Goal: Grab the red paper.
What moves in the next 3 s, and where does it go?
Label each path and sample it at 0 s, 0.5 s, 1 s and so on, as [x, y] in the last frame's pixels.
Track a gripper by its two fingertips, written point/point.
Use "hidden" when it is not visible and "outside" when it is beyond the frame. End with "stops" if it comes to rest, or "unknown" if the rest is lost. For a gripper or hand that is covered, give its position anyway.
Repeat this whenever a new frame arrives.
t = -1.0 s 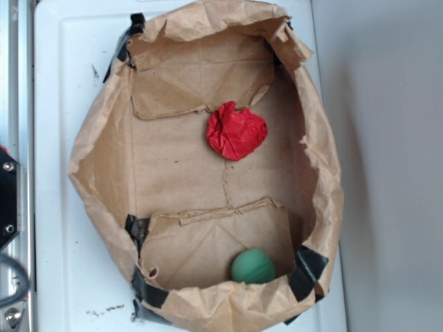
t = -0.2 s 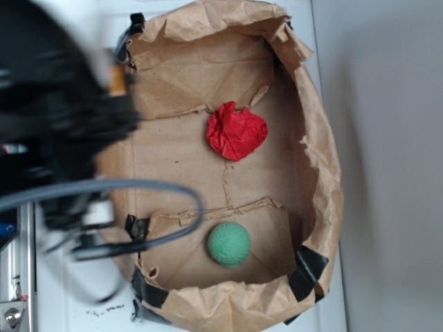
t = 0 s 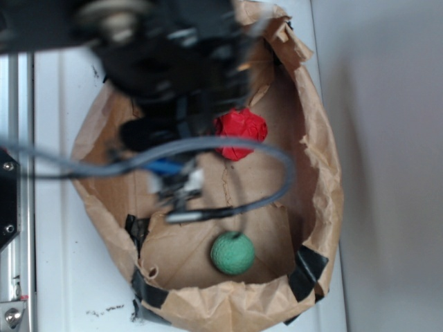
crumpled red paper: [236, 131] [236, 131] [236, 131] [255, 130] [273, 127] [265, 131] [249, 131]
robot's right gripper: [170, 97]/[172, 184] [239, 74]/[233, 154] [225, 84]/[217, 154] [248, 116]/[234, 176] [268, 110]/[257, 161] [259, 116]/[249, 161] [217, 112]/[205, 157]

